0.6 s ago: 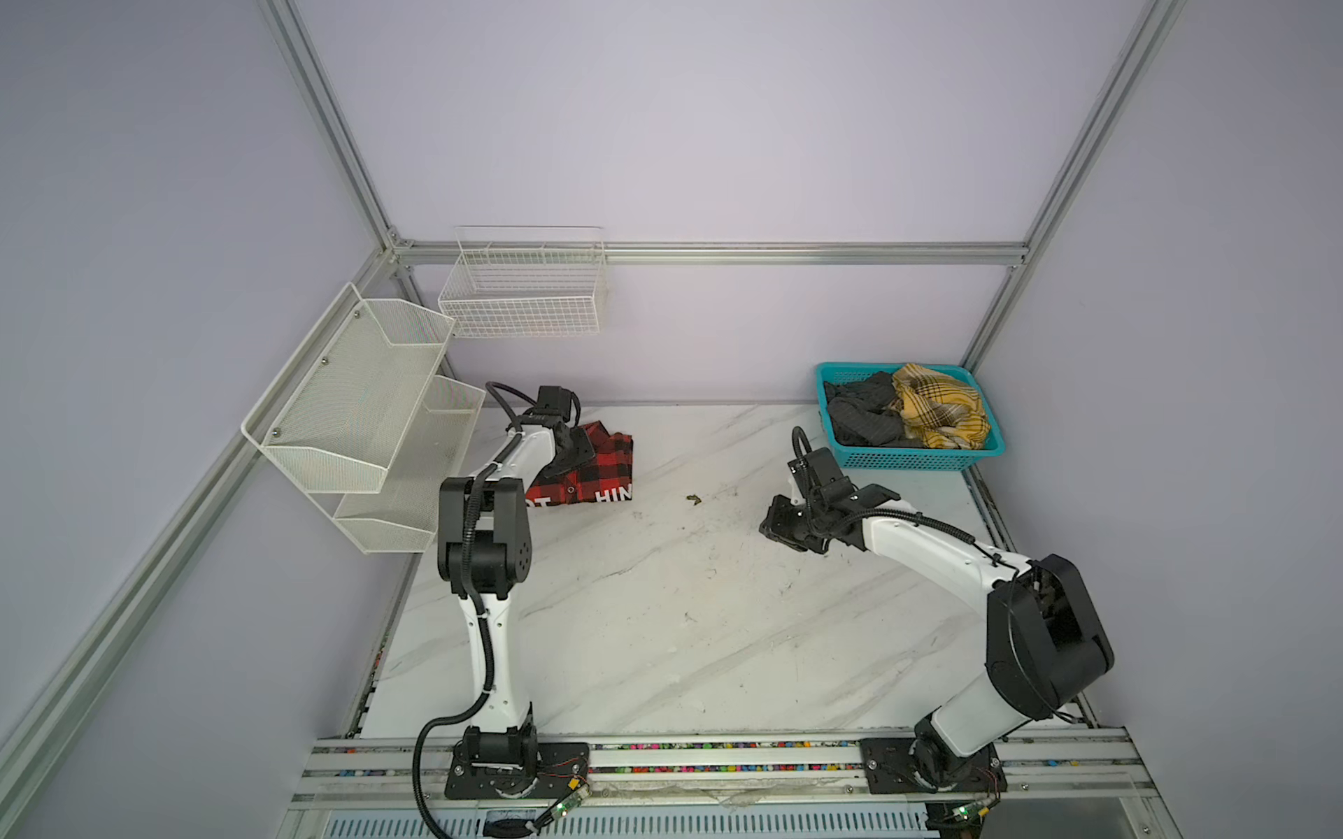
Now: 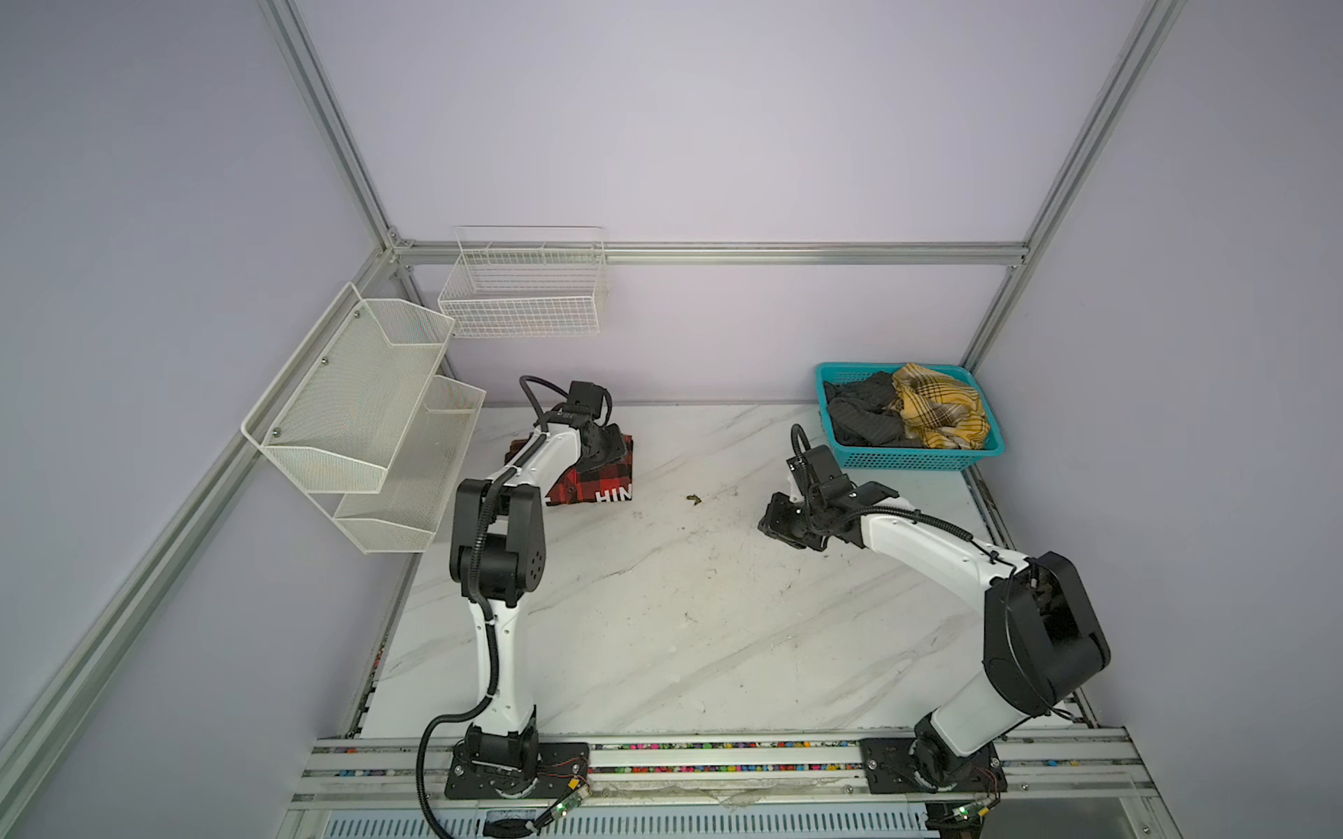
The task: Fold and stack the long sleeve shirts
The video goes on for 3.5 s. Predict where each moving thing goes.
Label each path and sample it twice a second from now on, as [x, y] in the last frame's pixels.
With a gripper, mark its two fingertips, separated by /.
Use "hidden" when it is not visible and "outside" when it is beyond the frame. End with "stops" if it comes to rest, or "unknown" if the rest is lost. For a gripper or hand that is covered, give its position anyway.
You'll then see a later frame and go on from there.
robot's left gripper: [608, 457]/[618, 453] [601, 475]/[610, 470] [592, 466]/[618, 453] [530, 424]/[585, 411] [489, 552]/[541, 537] [486, 522]/[538, 506] [499, 518]/[550, 509] [500, 517]/[551, 507]
robot's right gripper: [759, 526]/[771, 531] [760, 527]/[772, 532] [760, 515]/[772, 520] [790, 416]/[826, 438] [850, 471]/[897, 493] [874, 481]/[921, 501] [858, 489]/[905, 495] [855, 483]/[902, 487]

